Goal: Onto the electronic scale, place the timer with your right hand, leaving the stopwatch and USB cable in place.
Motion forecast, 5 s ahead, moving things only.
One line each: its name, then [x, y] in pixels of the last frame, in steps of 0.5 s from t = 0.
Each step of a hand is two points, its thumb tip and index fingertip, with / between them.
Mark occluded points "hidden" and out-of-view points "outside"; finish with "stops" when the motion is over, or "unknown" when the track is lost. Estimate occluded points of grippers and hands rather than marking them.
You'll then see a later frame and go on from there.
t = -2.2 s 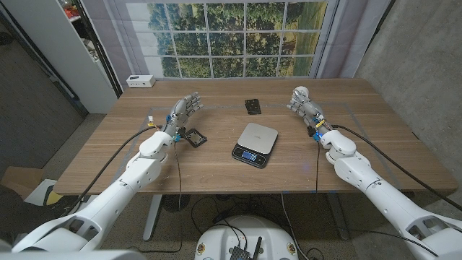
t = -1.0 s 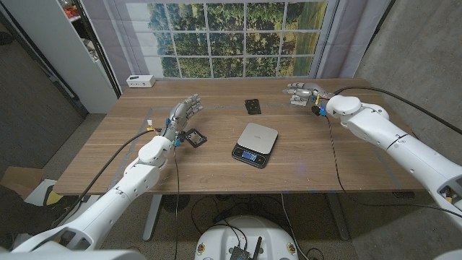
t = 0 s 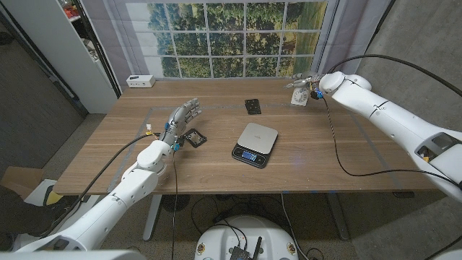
white mechanical timer: [300, 96] [300, 96] [300, 96] [300, 96] [300, 96] [300, 96] [300, 96] [300, 96] [301, 96] [305, 97] [317, 102]
right robot hand: [287, 86]/[286, 77] [287, 85]/[287, 77] [287, 85]/[290, 76] [291, 86]/[294, 78] [292, 89]/[296, 80] [295, 91]/[298, 82] [297, 92]/[300, 83] [297, 94]/[300, 86] [298, 96]/[301, 87] [301, 97]/[305, 88] [312, 102]/[316, 93]

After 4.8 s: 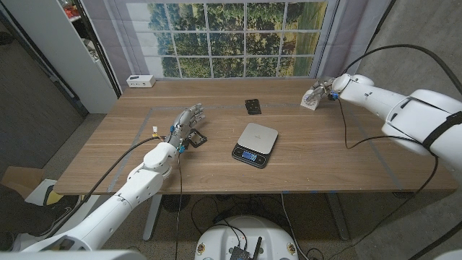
white mechanical timer: [311, 100] [326, 106] [305, 96] [287, 91] [279, 97] [273, 107] [269, 117] [264, 125] [261, 129] stops
right robot hand: [307, 100]/[310, 90] [320, 106]/[325, 96] [301, 95]/[305, 86] [283, 90]/[287, 79] [275, 97]/[278, 86] [270, 107]/[273, 94] [265, 117]/[268, 104] [260, 124]/[263, 111] [257, 128]/[261, 115] stops

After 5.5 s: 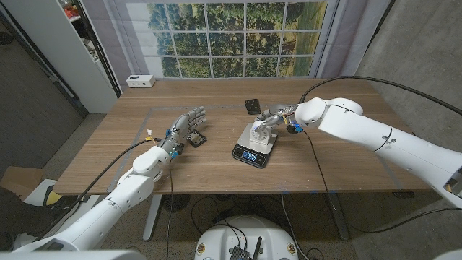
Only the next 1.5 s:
right robot hand: [256, 129]/[258, 117] [259, 118]/[261, 106] [262, 106]/[264, 96] [265, 97]/[266, 87]

